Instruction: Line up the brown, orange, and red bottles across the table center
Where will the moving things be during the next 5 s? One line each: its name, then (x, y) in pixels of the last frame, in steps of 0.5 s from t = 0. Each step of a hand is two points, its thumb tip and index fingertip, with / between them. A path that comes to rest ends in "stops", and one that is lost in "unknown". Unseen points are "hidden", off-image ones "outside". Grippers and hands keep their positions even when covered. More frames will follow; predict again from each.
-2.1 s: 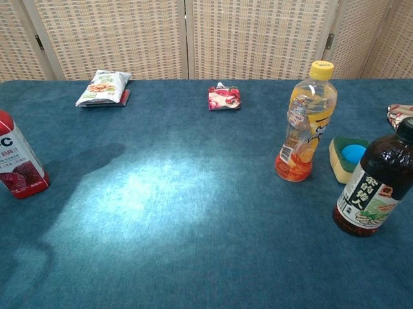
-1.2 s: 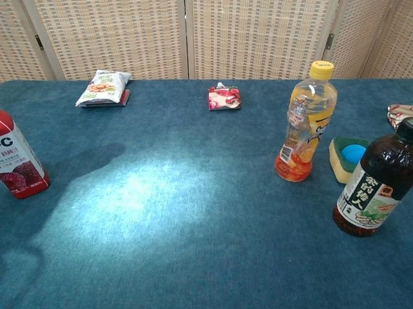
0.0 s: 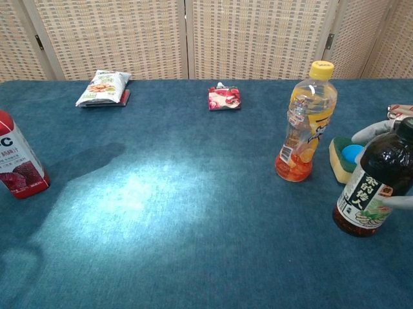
brown tea bottle: (378, 180) (357, 170) (306, 156) (250, 149) (207, 143) (189, 141) stops
right robot hand: (383, 202)/(353, 139) (355, 190)/(337, 144) (305, 178)/(286, 128) (247, 171)/(233, 114) (201, 162)/(196, 106) (183, 158)/(180, 105) (180, 155)/(175, 102) (186, 155)/(172, 98) (188, 145)/(174, 74) (200, 130)/(183, 47) (227, 118)/(201, 19)

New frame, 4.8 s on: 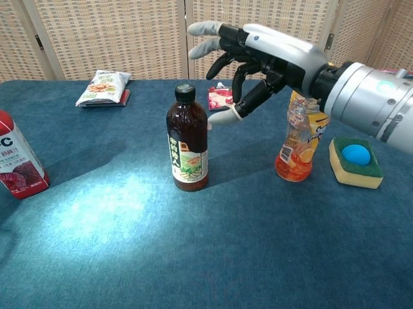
orange drink bottle with yellow cap: (306, 124) (306, 124) (306, 124) (306, 124) (306, 124) (306, 124) (306, 124) (306, 124) (306, 124) (301, 124) (280, 124)
right robot hand: (208, 120)/(189, 30) (254, 113)/(219, 3) (348, 103)/(325, 48) (381, 93)/(357, 19) (363, 92)/(345, 30) (348, 102)/(336, 50) (334, 124)/(326, 77) (313, 137)/(309, 91) (296, 141)/(288, 101) (283, 138)/(280, 110) (261, 140)/(258, 112)

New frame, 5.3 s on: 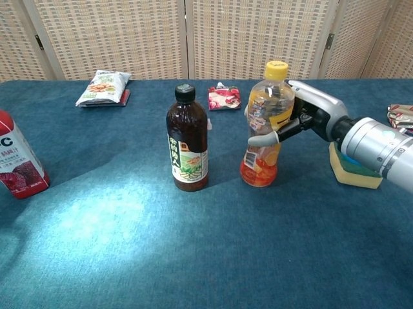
red NFC juice bottle: (10, 151) (10, 151) (10, 151) (10, 151) (10, 151) (10, 151) (10, 151) (10, 151) (11, 151) (10, 156) (30, 140)
right robot hand: (248, 142)/(245, 113) (246, 148)/(241, 106) (262, 144)/(251, 78) (319, 125)/(305, 53) (412, 109)/(397, 39) outside outside outside outside outside outside
left robot hand: outside outside outside outside outside outside outside outside (10, 154)/(14, 111) (15, 155)/(19, 129) (35, 137)/(32, 108)

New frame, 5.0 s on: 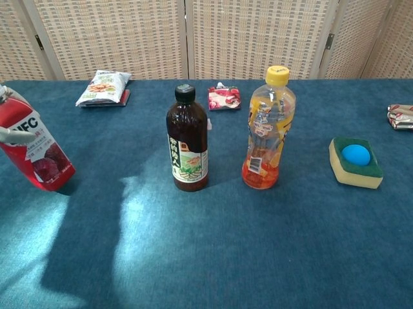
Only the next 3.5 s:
red NFC juice bottle: (30, 140) (53, 132) (71, 134) (78, 137) stops
left robot hand: (35, 137)/(32, 108) (65, 133)/(59, 102) (83, 136)/(76, 104) (91, 140)/(84, 107) (94, 142)/(87, 108) (82, 147)/(80, 102) (50, 154)/(57, 88) outside

